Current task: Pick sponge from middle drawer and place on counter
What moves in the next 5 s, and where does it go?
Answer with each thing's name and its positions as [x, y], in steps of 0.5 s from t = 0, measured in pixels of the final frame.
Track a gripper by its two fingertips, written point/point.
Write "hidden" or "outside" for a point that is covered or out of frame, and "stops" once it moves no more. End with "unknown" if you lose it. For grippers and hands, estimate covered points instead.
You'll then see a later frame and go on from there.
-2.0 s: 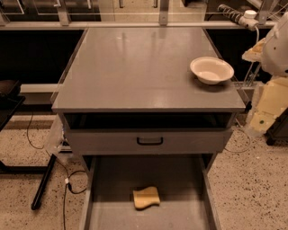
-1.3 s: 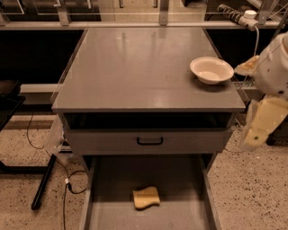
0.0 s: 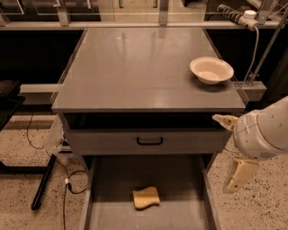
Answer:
robot gripper with tan fingers: [213, 117]/[226, 192] [207, 132]/[218, 203] [201, 146]/[209, 214] [196, 158]/[202, 221] [191, 161]/[196, 223] [186, 165]/[190, 224] [179, 168]/[180, 222] [171, 170]/[173, 220] [163, 172]/[165, 220] [156, 174]/[159, 221] [153, 173]/[154, 220]

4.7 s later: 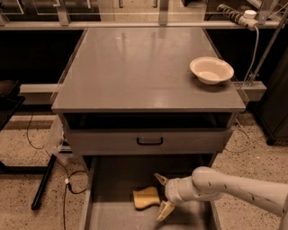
yellow sponge: [146, 198] [146, 198] [146, 198] [146, 196] [146, 197] [147, 197] [151, 197] [161, 186] [168, 164] [173, 148] [170, 142]
robot gripper with tan fingers: [154, 174]/[157, 221] [152, 172]/[153, 219] [149, 177]/[149, 213] [148, 182]/[148, 206] [147, 185]/[147, 205] [149, 186]/[149, 205] [153, 185]/[154, 205] [162, 173]/[164, 196] [170, 150]/[172, 174] [174, 133]/[176, 159] [171, 126]/[173, 154]

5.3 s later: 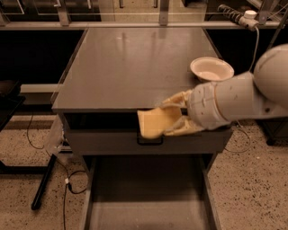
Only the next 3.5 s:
yellow sponge: [159, 121] [146, 95] [144, 74] [148, 62] [155, 64] [153, 73] stops
robot gripper with tan fingers: [161, 106]/[164, 133] [148, 80]/[151, 104] [148, 61]/[147, 82] [154, 51]/[150, 70] [163, 56]/[156, 72] [161, 65]/[154, 81] [161, 69]/[153, 84] [162, 67]/[153, 82]

